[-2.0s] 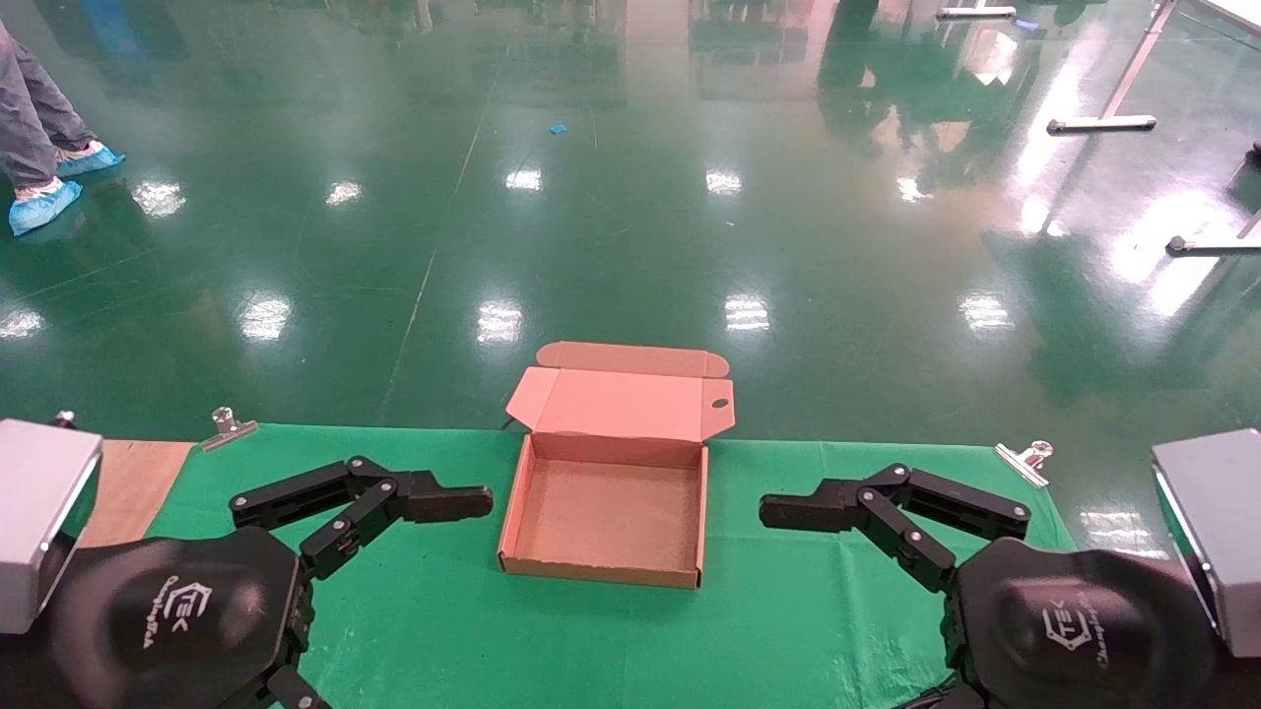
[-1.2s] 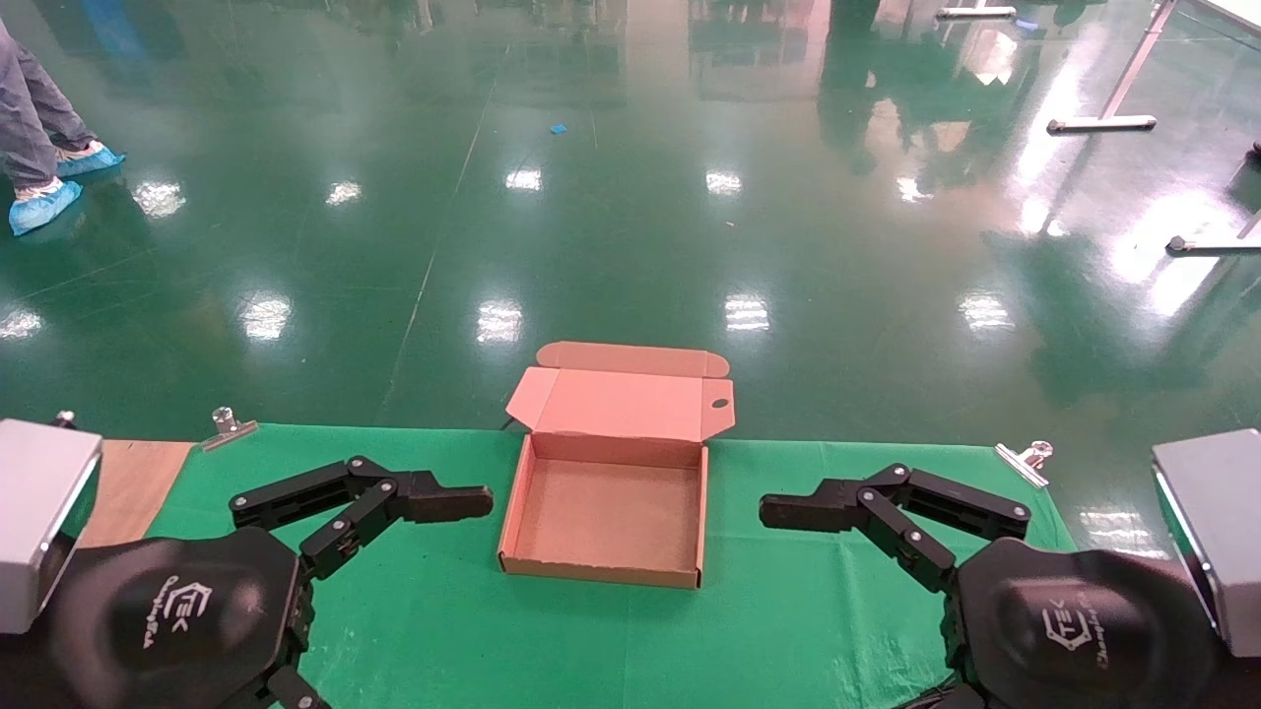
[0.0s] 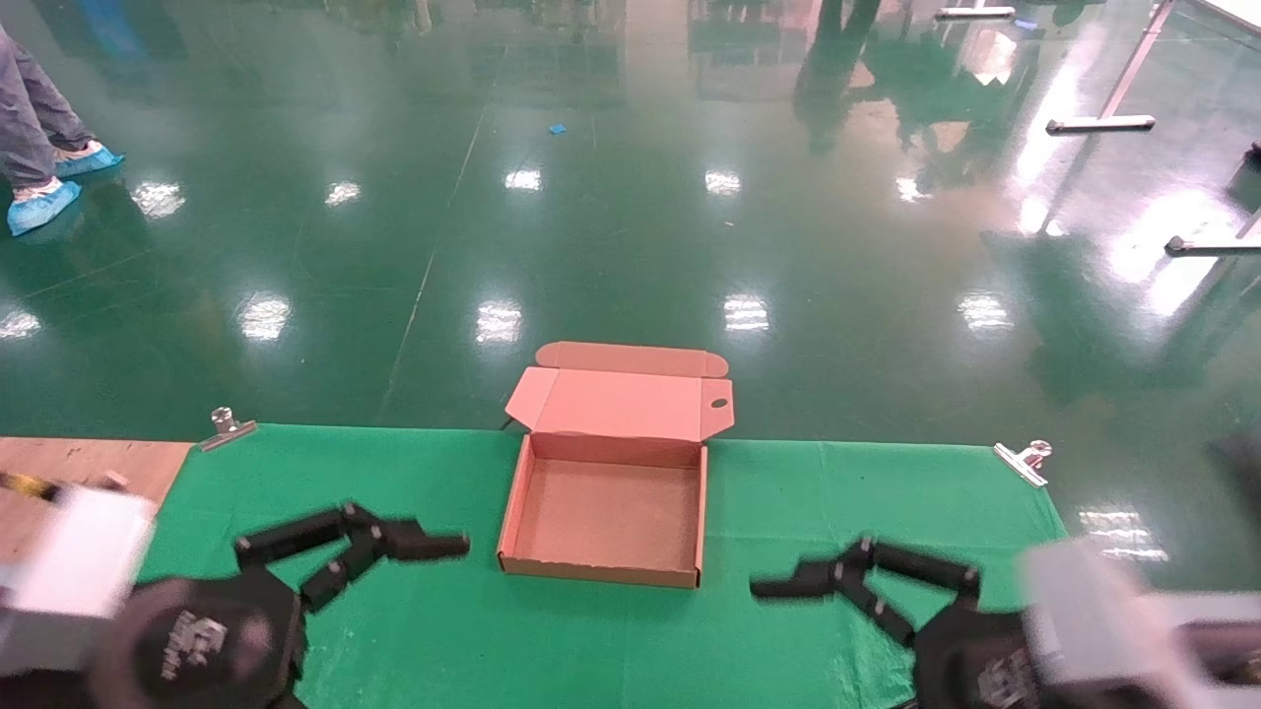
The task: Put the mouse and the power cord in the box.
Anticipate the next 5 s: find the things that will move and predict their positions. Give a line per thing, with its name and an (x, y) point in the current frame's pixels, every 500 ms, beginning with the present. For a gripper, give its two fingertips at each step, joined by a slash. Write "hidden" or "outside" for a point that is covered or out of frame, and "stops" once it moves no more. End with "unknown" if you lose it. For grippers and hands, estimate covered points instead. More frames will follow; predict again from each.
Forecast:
black power cord: hidden hidden hidden hidden hidden hidden hidden hidden hidden (296, 624) (393, 493)
black wired mouse: hidden hidden hidden hidden hidden hidden hidden hidden hidden (983, 683) (823, 563)
robot's left gripper: outside/(457, 577) outside/(404, 684) outside/(282, 698) outside/(258, 692) outside/(260, 692) outside/(249, 696) outside/(246, 707) outside outside (268, 661)/(276, 641) (384, 504)/(388, 492)
robot's right gripper: outside/(766, 650) outside outside/(917, 700) outside/(923, 676) outside/(908, 667) outside/(909, 670) outside/(909, 681) outside/(911, 704) outside/(912, 705) (889, 637)/(887, 629) (792, 508)/(790, 501)

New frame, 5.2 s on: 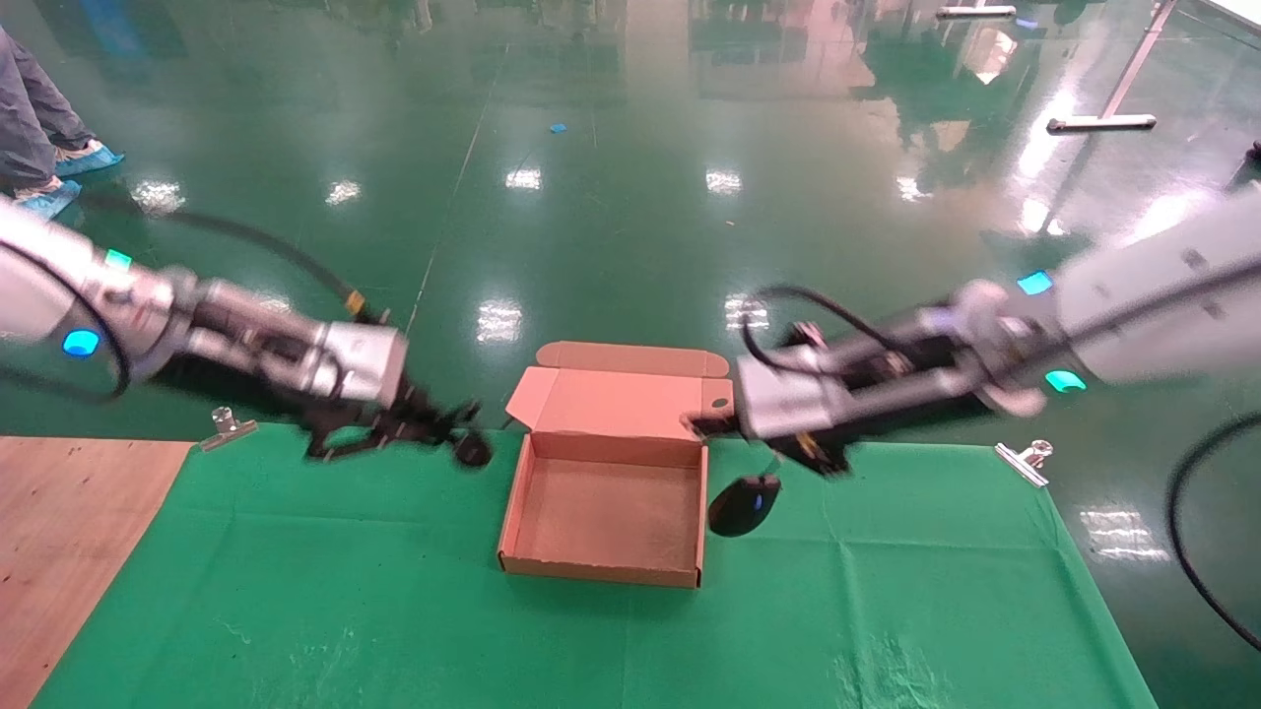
black power cord: (441, 427) (528, 349) (547, 378) (567, 427) (598, 472) (601, 498) (605, 507) stops
black wired mouse: (743, 502) (664, 404) (681, 423) (714, 449) (761, 512) (768, 520) (747, 521) (728, 517) (696, 492) (619, 471) (641, 482)
robot's left gripper: (427, 437)/(431, 424) (507, 357)/(509, 346) (545, 365)/(546, 354) (583, 440)/(582, 430) (608, 482)/(609, 473) (610, 503)/(610, 499) (612, 510)/(612, 496) (620, 513)/(619, 471) (515, 479)/(501, 410) (356, 480)/(320, 399) (301, 491)/(261, 412)
robot's right gripper: (741, 442)/(740, 435) (659, 356)/(658, 350) (660, 351)/(659, 345) (693, 385)/(692, 379) (710, 411)/(709, 405) (718, 422)/(717, 416) (719, 429)/(718, 423) (706, 434)/(706, 428) (654, 418)/(653, 412) (592, 431)/(591, 425) (600, 452)/(599, 446)

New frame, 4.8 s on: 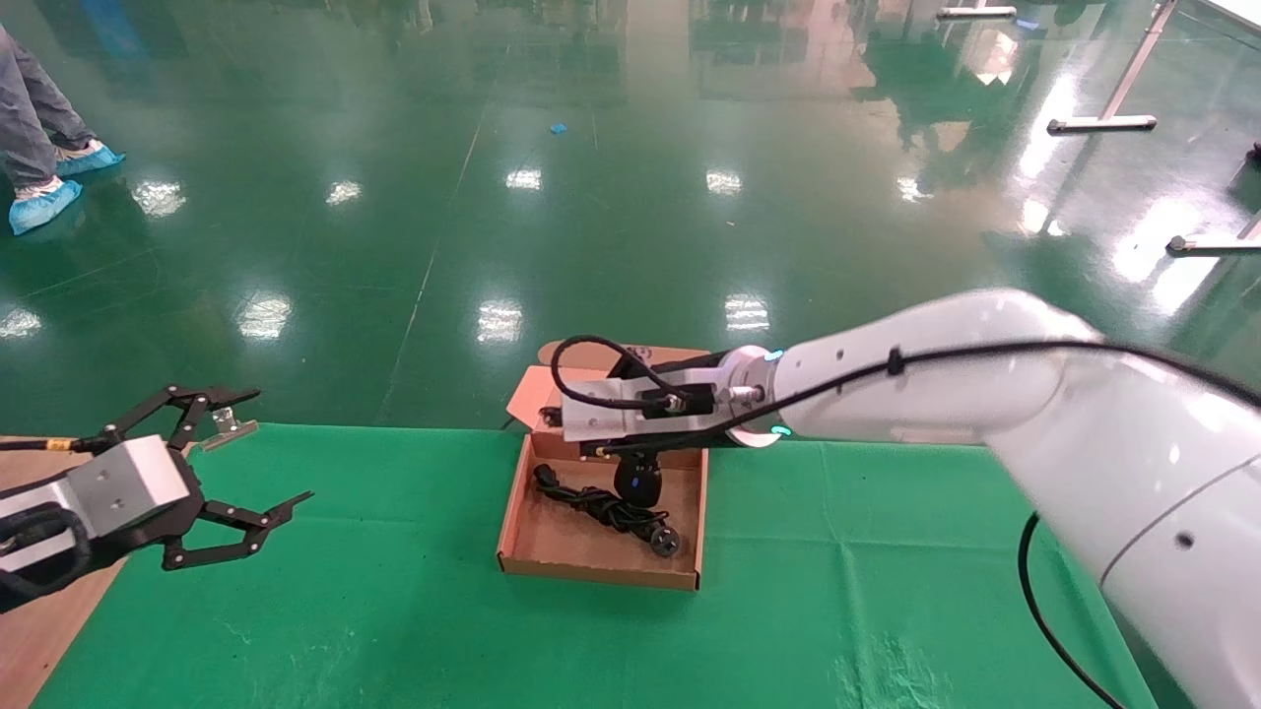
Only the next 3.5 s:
robot's left gripper: (309, 489)/(271, 409) (299, 491)/(259, 412) (298, 491)/(258, 411) (298, 490)/(259, 411) (317, 487)/(276, 406) (375, 485)/(334, 395) (424, 512)/(390, 405) (458, 586)/(440, 450)
robot's right gripper: (591, 439)/(591, 434) (609, 486)/(609, 481) (610, 499)/(609, 493) (610, 504)/(609, 489) (610, 531)/(610, 487) (593, 585)/(610, 512) (602, 598)/(632, 509) (661, 621)/(687, 506)

